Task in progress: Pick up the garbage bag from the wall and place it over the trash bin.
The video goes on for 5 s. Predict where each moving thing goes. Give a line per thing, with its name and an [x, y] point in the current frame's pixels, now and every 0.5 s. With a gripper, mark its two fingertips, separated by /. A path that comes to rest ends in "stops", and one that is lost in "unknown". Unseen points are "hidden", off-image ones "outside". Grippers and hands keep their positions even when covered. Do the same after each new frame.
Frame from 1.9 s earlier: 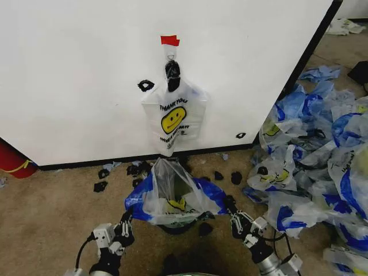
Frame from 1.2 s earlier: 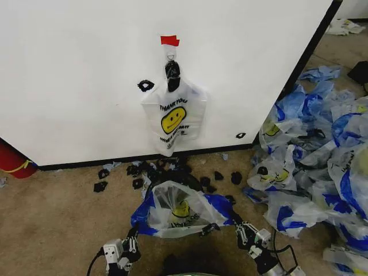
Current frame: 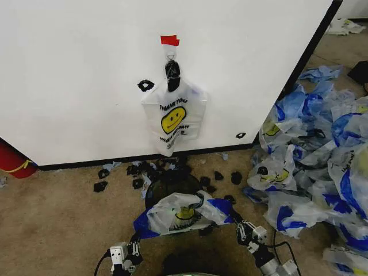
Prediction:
translucent smiley bag with blue handles: [182, 214] [182, 213] [180, 210] [176, 210] [173, 209] [173, 209] [173, 210] [174, 210] [175, 211] stops
robot's left gripper: [138, 229]/[138, 229] [137, 227]/[137, 227] [133, 222]/[133, 222] [134, 223]/[134, 223] [133, 223]/[133, 223] [132, 222]/[132, 222] [128, 219]/[133, 219] [117, 218]/[135, 216] [112, 215]/[136, 213] [113, 212]/[137, 210] [113, 212]/[137, 210]
robot's right gripper: [233, 209]/[232, 209] [234, 207]/[234, 207] [232, 200]/[232, 200] [226, 196]/[226, 196] [219, 190]/[218, 190] [219, 191]/[219, 191] [220, 191]/[216, 193] [228, 193]/[214, 198] [235, 193]/[217, 200] [237, 193]/[218, 201] [237, 200]/[218, 209]

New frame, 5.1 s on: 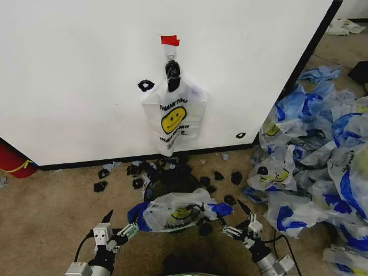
translucent smiley bag with blue handles: [177, 211] [177, 211] [177, 211] [177, 211] [177, 211] [177, 211] [177, 211] [177, 211] [177, 211] [180, 209] [184, 206]
robot's left gripper: [113, 211]/[137, 209] [113, 209]/[137, 207] [112, 203]/[135, 201] [111, 190]/[135, 188] [119, 167]/[140, 165] [139, 159]/[156, 159] [164, 161]/[178, 163] [162, 168]/[176, 171] [157, 170]/[169, 174] [164, 174]/[167, 175] [167, 175]/[167, 175]
robot's right gripper: [237, 200]/[219, 210] [237, 204]/[219, 215] [223, 204]/[208, 218] [216, 206]/[199, 217] [217, 205]/[198, 216] [218, 200]/[200, 210] [221, 197]/[203, 205] [222, 195]/[204, 203] stops

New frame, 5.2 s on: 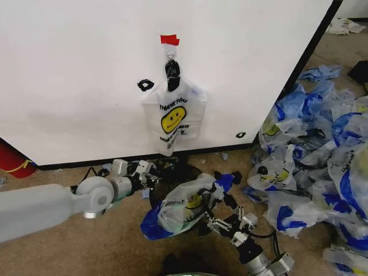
translucent smiley bag with blue handles: [185, 205] [177, 201] [175, 197] [174, 196] [176, 200] [178, 204] stops
black round trash bin: [179, 198] [168, 200] [164, 196] [162, 196] [164, 198] [166, 200] stops
robot's left gripper: [165, 176]/[165, 176] [146, 184]/[147, 184] [141, 186]/[141, 185] [138, 187]/[138, 187] [138, 195]/[138, 195] [138, 193]/[146, 190] [131, 182]/[151, 177] [134, 183]/[154, 177] stops
robot's right gripper: [223, 192]/[205, 200] [224, 188]/[205, 195] [224, 186]/[206, 193] [225, 186]/[207, 192] [225, 185]/[207, 193] [225, 185]/[207, 193] [227, 198]/[206, 198] [222, 193]/[202, 190] [209, 195]/[190, 194] [201, 194]/[185, 193] [195, 194]/[181, 193]

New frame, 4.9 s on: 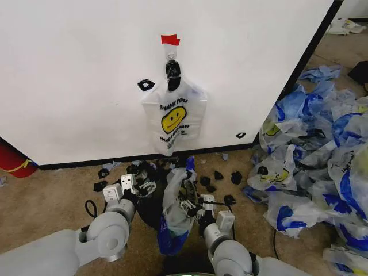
translucent smiley bag with blue handles: [177, 206] [178, 206] [177, 206] [178, 198] [175, 184] [175, 183] [177, 184] [177, 184] [175, 182] [175, 179] [177, 177]
black round trash bin: [166, 201] [166, 201] [162, 205] [163, 197] [161, 184] [162, 183] [164, 183] [168, 182] [171, 180] [173, 179] [174, 179]
robot's left gripper: [135, 183]/[154, 178] [134, 183]/[154, 178] [137, 181]/[157, 177] [147, 180]/[169, 178] [156, 195]/[179, 194] [156, 195]/[175, 194] [161, 193]/[169, 192] [158, 189]/[159, 189] [149, 190]/[149, 190] [143, 189]/[143, 189] [145, 182]/[150, 182]
robot's right gripper: [196, 194]/[182, 193] [192, 195]/[184, 194] [186, 193]/[186, 193] [187, 185]/[187, 185] [185, 172]/[185, 172] [187, 171]/[187, 171] [189, 170]/[189, 170] [192, 171]/[192, 171] [197, 169]/[197, 169] [199, 169]/[199, 169] [200, 169]/[200, 169]

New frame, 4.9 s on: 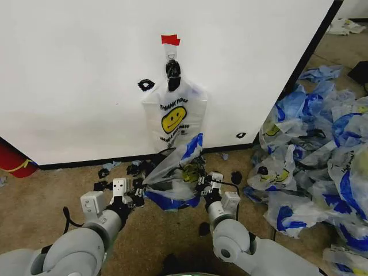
translucent smiley bag with blue handles: [177, 177] [179, 178] [180, 180] [173, 185] [167, 189] [163, 193] [163, 194] [165, 193] [168, 191] [171, 189] [173, 187]
black round trash bin: [174, 179] [175, 180] [175, 181] [168, 184] [162, 186] [159, 189] [158, 189] [160, 189] [163, 190] [167, 189] [170, 186]
robot's left gripper: [145, 183]/[148, 183] [137, 185]/[154, 184] [134, 182]/[158, 183] [140, 165]/[164, 168] [159, 169]/[182, 173] [154, 166]/[175, 169] [155, 166]/[170, 168] [162, 169]/[165, 169] [158, 163]/[158, 163] [147, 156]/[147, 156] [142, 159]/[142, 159]
robot's right gripper: [200, 169]/[200, 169] [200, 169]/[200, 169] [201, 170]/[200, 170] [196, 174]/[196, 174] [183, 175]/[183, 175] [178, 176]/[178, 176] [179, 176]/[179, 176] [181, 176]/[181, 176] [186, 176]/[186, 176] [195, 180]/[195, 180] [202, 175]/[201, 175]

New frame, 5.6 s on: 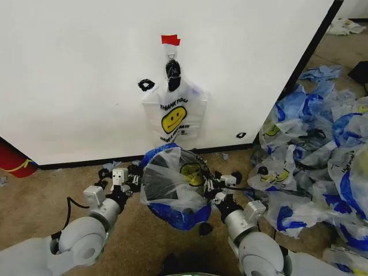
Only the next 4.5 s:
translucent smiley bag with blue handles: [177, 185] [177, 186] [179, 177] [181, 169] [183, 162] [185, 159] [184, 157] [181, 156] stops
black round trash bin: [175, 183] [176, 184] [178, 176] [181, 168] [183, 162] [185, 159] [184, 157] [181, 156] stops
robot's left gripper: [144, 168]/[144, 168] [145, 169]/[145, 169] [132, 155]/[143, 155] [137, 178]/[159, 172] [135, 185]/[157, 179] [130, 178]/[154, 172] [135, 187]/[158, 179] [145, 186]/[166, 177] [154, 184]/[172, 175] [163, 181]/[169, 178]
robot's right gripper: [203, 169]/[203, 169] [204, 168]/[204, 168] [207, 167]/[207, 167] [211, 155]/[211, 155] [212, 151]/[212, 151] [214, 148]/[214, 148] [216, 145]/[216, 145] [212, 145]/[211, 145] stops

